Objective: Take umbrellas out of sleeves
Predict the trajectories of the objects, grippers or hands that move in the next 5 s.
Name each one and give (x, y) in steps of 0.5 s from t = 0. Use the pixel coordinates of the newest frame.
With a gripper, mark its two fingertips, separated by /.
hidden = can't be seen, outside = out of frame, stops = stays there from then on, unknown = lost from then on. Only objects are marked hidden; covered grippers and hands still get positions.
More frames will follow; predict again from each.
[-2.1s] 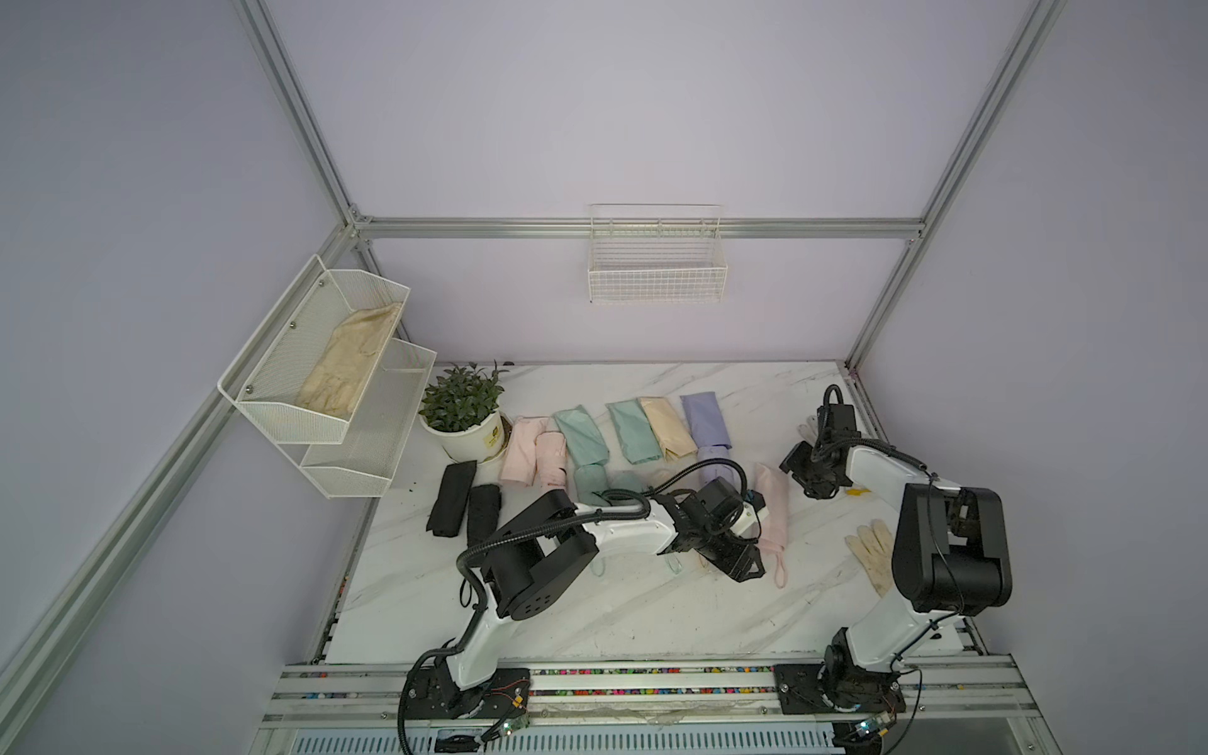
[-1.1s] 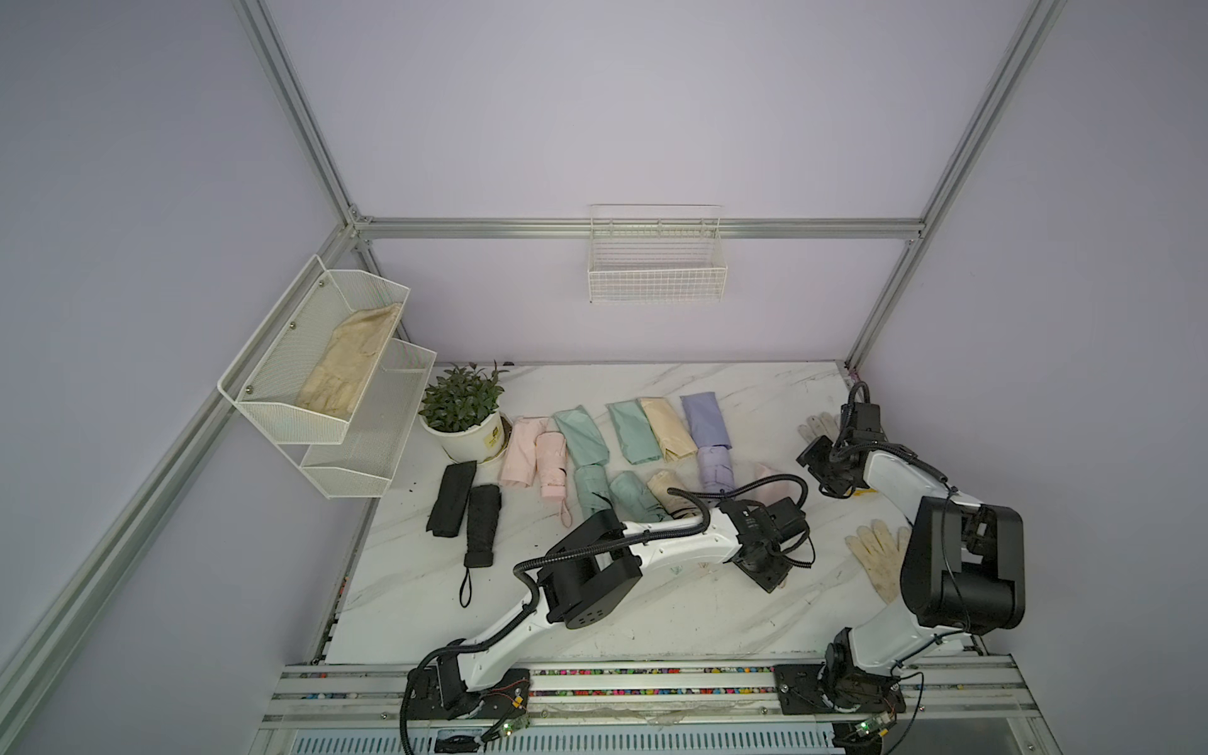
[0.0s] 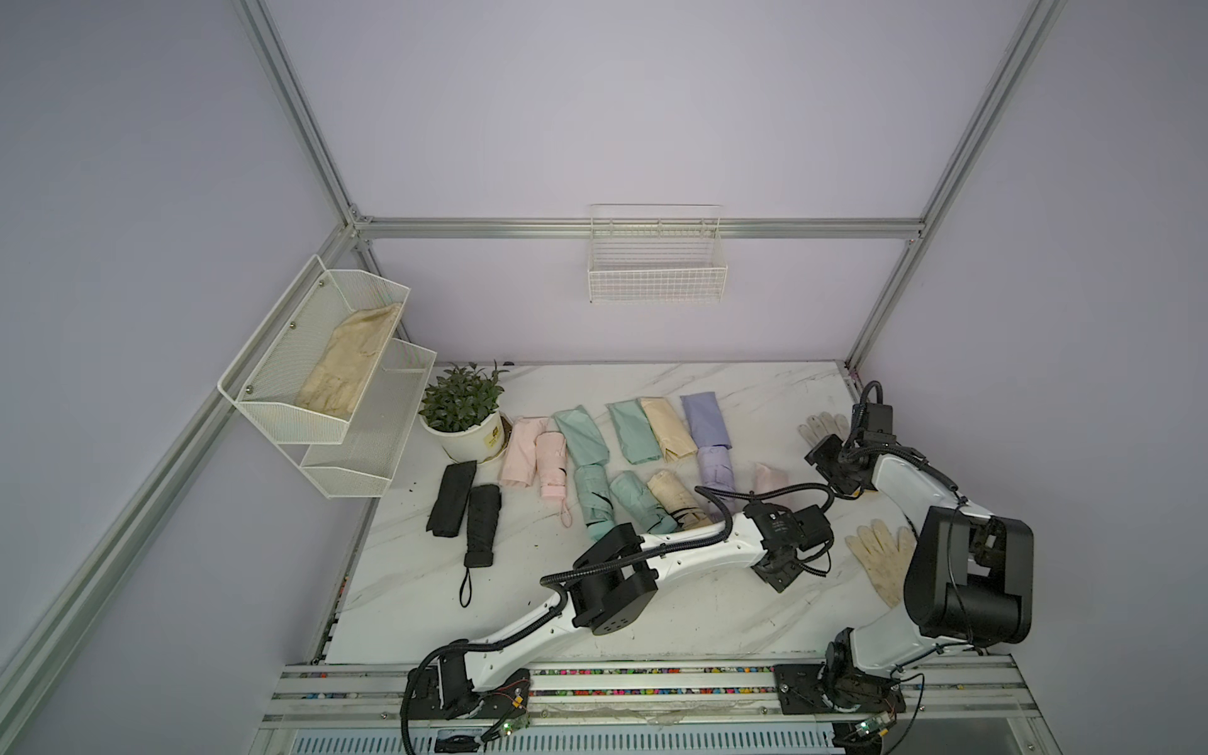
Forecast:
pink umbrella sleeve: (772, 504) (772, 504) (773, 503) (774, 502) (776, 500) (776, 500) (774, 493) (773, 483) (772, 474) (771, 465) (768, 451)
robot's left gripper: (770, 570)/(771, 571) (757, 572)/(758, 573) (753, 567)/(754, 567) (750, 566)/(751, 567) (747, 565)/(748, 565) (747, 565)/(748, 566) (747, 565)/(748, 566) (747, 565)/(748, 566) (748, 565)/(749, 566) (756, 560)/(757, 560) (764, 558)/(766, 558)
robot's right gripper: (809, 455)/(826, 473) (799, 461)/(818, 480) (772, 465)/(793, 481) (760, 454)/(787, 467) (762, 465)/(777, 471) (773, 469)/(774, 469) (773, 459)/(773, 459) (776, 444)/(776, 444) (776, 436)/(776, 436) (772, 425)/(772, 425) (766, 411)/(767, 411)

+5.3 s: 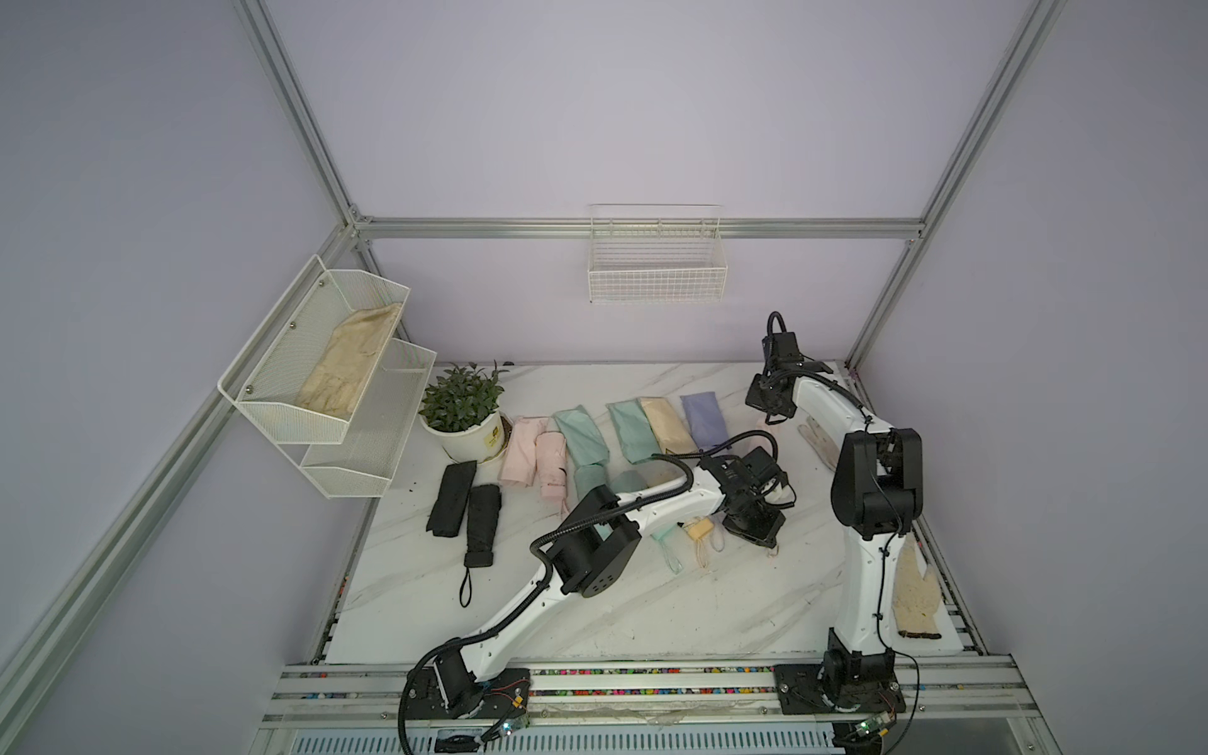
pink umbrella sleeve: (766, 442) (765, 432) (762, 423) (757, 421) stops
robot's left gripper: (774, 546)/(775, 546) (771, 540)/(772, 540) (771, 540)/(772, 540) (770, 535)/(776, 537) (752, 508)/(778, 515) (695, 447)/(723, 453) (669, 472)/(696, 478) (644, 472)/(675, 479) (612, 486)/(648, 490) (627, 513)/(659, 511) (638, 511)/(669, 507)
robot's right gripper: (764, 403)/(764, 403) (760, 392)/(760, 392) (762, 378)/(763, 378) (760, 376)/(760, 376) (761, 375)/(761, 375) (747, 373)/(759, 378) (748, 378)/(765, 386) (762, 376)/(783, 384) (704, 466)/(726, 470) (683, 509)/(705, 510) (677, 487)/(700, 489)

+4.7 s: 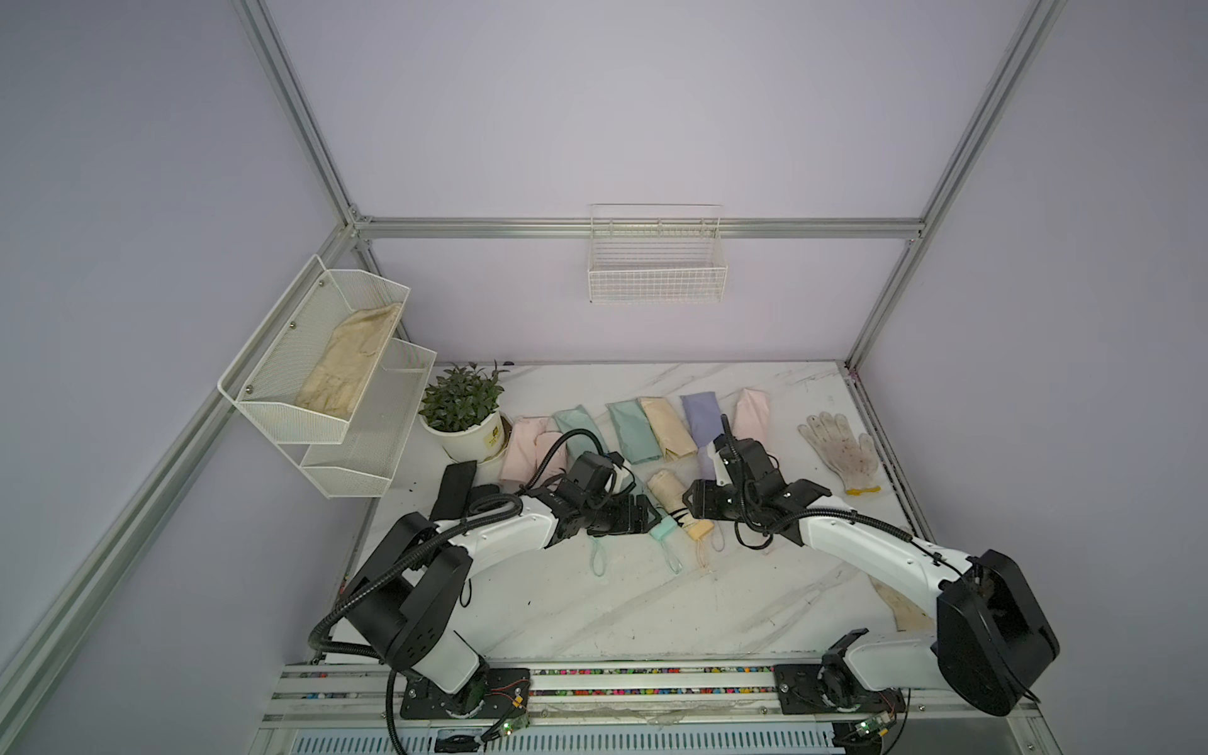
robot's left gripper: (627, 522)/(659, 519) (640, 508)/(672, 504) (640, 499)/(671, 496) (634, 490)/(662, 487) (673, 502)/(680, 502) (674, 506)/(682, 506) (669, 505)/(678, 505) (662, 500)/(680, 501) (608, 445)/(651, 446) (502, 455)/(554, 446) (482, 465)/(534, 462)
robot's right gripper: (683, 500)/(705, 501) (680, 485)/(702, 487) (674, 491)/(696, 494) (677, 494)/(693, 497) (701, 473)/(718, 476) (719, 473)/(737, 478) (721, 475)/(739, 479) (722, 475)/(740, 480) (766, 431)/(806, 442) (763, 440)/(810, 446) (768, 450)/(813, 456)

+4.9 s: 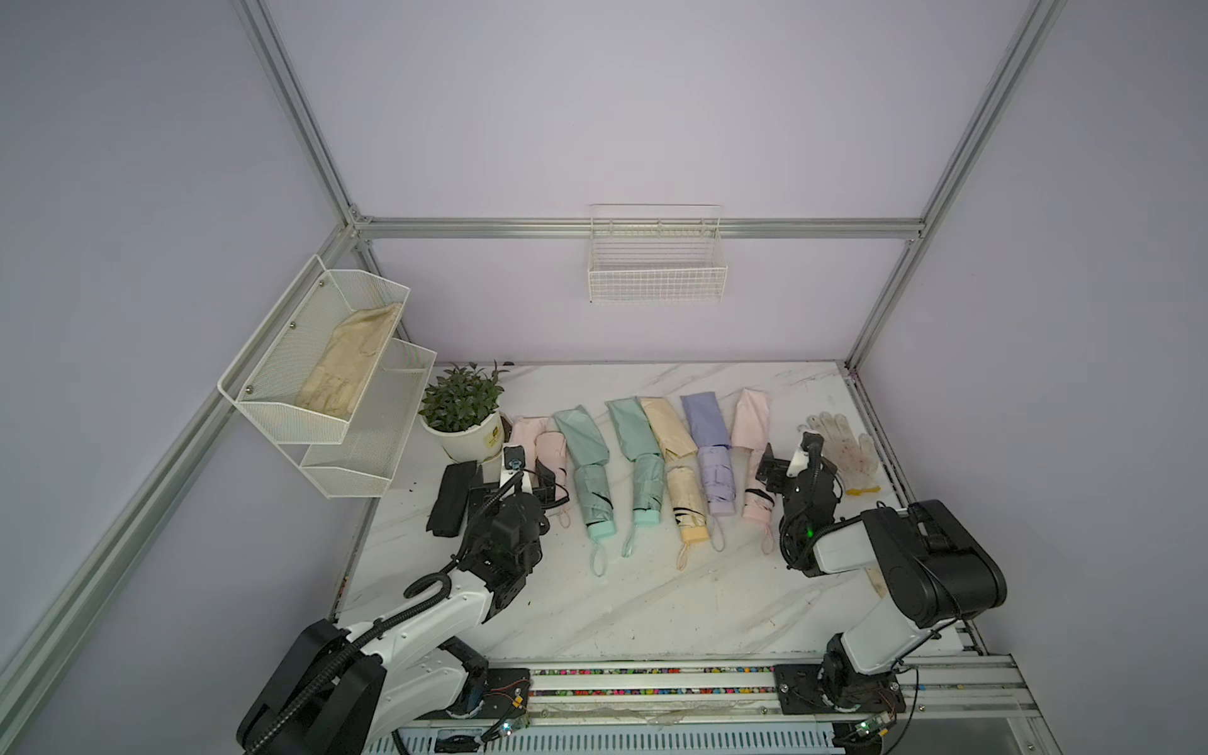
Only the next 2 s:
robot's left gripper: (483, 465)/(535, 461) (451, 471)/(501, 461) (444, 476)/(493, 465) (447, 464)/(495, 457) (454, 465)/(501, 460)

